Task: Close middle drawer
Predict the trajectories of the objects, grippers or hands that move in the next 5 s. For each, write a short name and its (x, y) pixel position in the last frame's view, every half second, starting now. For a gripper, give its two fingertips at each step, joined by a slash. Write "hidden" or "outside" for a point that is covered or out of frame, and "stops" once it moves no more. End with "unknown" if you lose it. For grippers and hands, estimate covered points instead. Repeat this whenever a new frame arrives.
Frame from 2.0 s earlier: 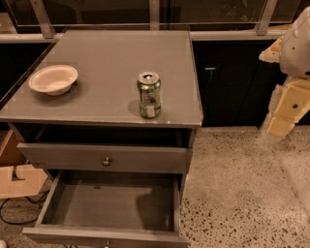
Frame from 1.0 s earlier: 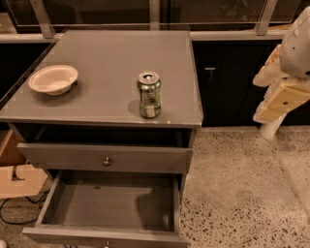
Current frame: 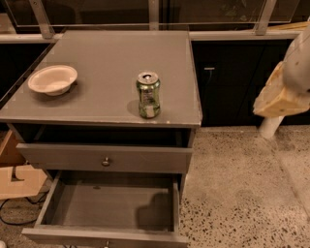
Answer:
robot gripper: (254, 106)/(254, 112) (246, 146)/(245, 155) (241, 169)/(240, 179) (237, 183)/(237, 193) (227, 212)/(226, 222) (219, 229)/(219, 239) (212, 243)/(212, 246) outside outside outside outside

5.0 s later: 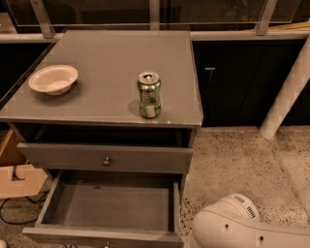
gray wooden drawer with knob: (109, 209) (109, 209) (109, 209) (109, 209) (109, 209) (109, 209) (109, 209) (110, 208) (110, 204) (111, 203) (112, 198)
robot gripper: outside outside outside outside outside outside outside outside (161, 240)/(158, 246) (158, 236)/(155, 242) (149, 225)/(146, 231)

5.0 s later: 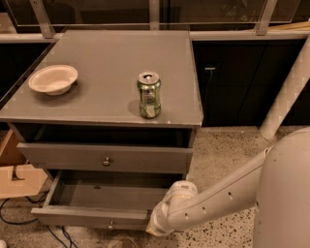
gray wooden drawer with knob: (112, 198) (112, 197) (112, 197) (113, 192) (115, 186) stops
robot gripper: (149, 225)/(146, 231) (150, 224)/(147, 232) (150, 223)/(146, 233) (152, 213)/(146, 244) (156, 201)/(146, 246) (155, 205)/(146, 244) (150, 222)/(146, 233) (148, 222)/(145, 228) (142, 212)/(139, 217) (138, 205)/(135, 211) (138, 204)/(135, 211)

